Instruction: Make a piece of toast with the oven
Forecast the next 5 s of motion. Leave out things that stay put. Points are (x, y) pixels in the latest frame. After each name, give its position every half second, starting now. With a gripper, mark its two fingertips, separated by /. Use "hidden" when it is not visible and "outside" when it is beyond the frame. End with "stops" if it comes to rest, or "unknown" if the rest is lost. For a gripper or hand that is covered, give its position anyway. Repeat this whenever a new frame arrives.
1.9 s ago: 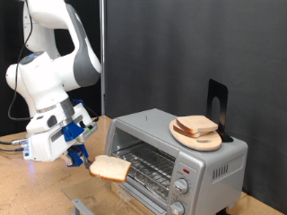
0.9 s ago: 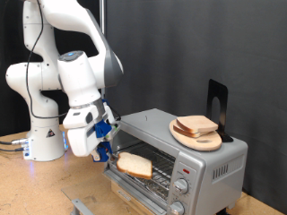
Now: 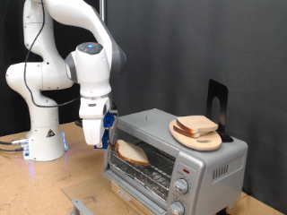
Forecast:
slice of white bread: (132, 152) (140, 153) (148, 153) (148, 158) stops
metal spatula with black handle and blue grip block: (109, 143) (113, 143) (119, 144) (101, 148) (88, 149) (86, 141) (85, 124) (96, 112) (117, 99) (134, 91) (150, 90)
gripper: (100, 145)/(103, 138) (104, 143)/(108, 137) (110, 144)/(114, 137) (91, 150)/(96, 142) (77, 149)/(82, 142) (72, 147)/(78, 140) (73, 130)/(78, 122) (81, 121)/(85, 113) (117, 101)/(117, 93) (128, 97)/(128, 89) (148, 94)/(146, 88)

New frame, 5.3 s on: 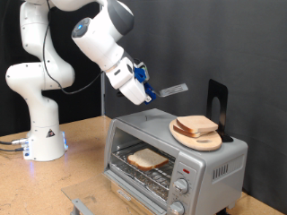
metal spatula with black handle and blue grip block: (153, 93) (154, 104) (155, 110) stops
gripper: (148, 99)/(147, 93) (149, 111)/(148, 104) (150, 115)/(149, 108) (152, 119)/(150, 106) (159, 109)/(155, 98) (156, 101)/(151, 89) (134, 99)/(130, 84) (121, 96)/(117, 80) (92, 98)/(92, 80) (83, 104)/(88, 80) (74, 111)/(83, 86)

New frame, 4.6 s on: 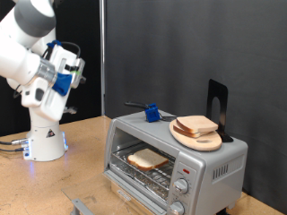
glass oven door with gray handle: (110, 201) (110, 201) (110, 201) (110, 201) (110, 201) (110, 201) (110, 201) (110, 201) (111, 198) (115, 189) (123, 179)
gripper: (76, 109)/(84, 84) (72, 114)/(81, 89) (58, 138)/(73, 112) (56, 143)/(70, 116) (35, 171)/(53, 145) (20, 197)/(39, 171) (31, 208)/(48, 181) (59, 203)/(71, 177) (70, 194)/(81, 168) (77, 170)/(83, 143) (91, 154)/(96, 127)

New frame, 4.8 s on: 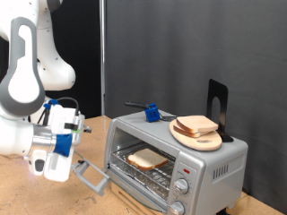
glass oven door with gray handle: (119, 183) (130, 173) (139, 165) stops
gripper: (85, 161)/(90, 133) (101, 145)/(105, 118) (119, 132)/(123, 107) (103, 135)/(111, 110) (97, 137)/(104, 111) (99, 129)/(105, 103) (99, 120)/(104, 93) (98, 128)/(106, 100) (102, 140)/(112, 109) (90, 151)/(105, 123) (97, 155)/(111, 126)

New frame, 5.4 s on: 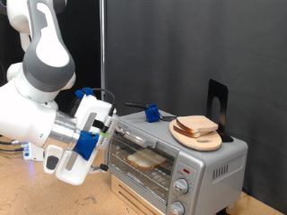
gripper: (107, 167)/(122, 138) (124, 176)/(133, 144) (134, 207)/(146, 174) outside/(150, 201) outside/(155, 192) outside/(165, 202) outside/(174, 202) outside/(180, 199) outside/(182, 205) (181, 213)/(182, 211) (182, 213)/(181, 209)

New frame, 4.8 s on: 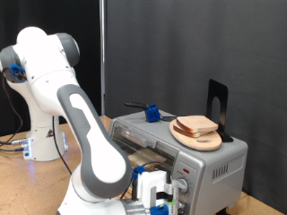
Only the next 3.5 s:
gripper: (182, 213)/(182, 210) (182, 211)/(181, 207) (182, 210)/(181, 206) (182, 211)/(180, 199) outside/(175, 192) outside/(173, 190) outside/(170, 189) outside/(138, 187)

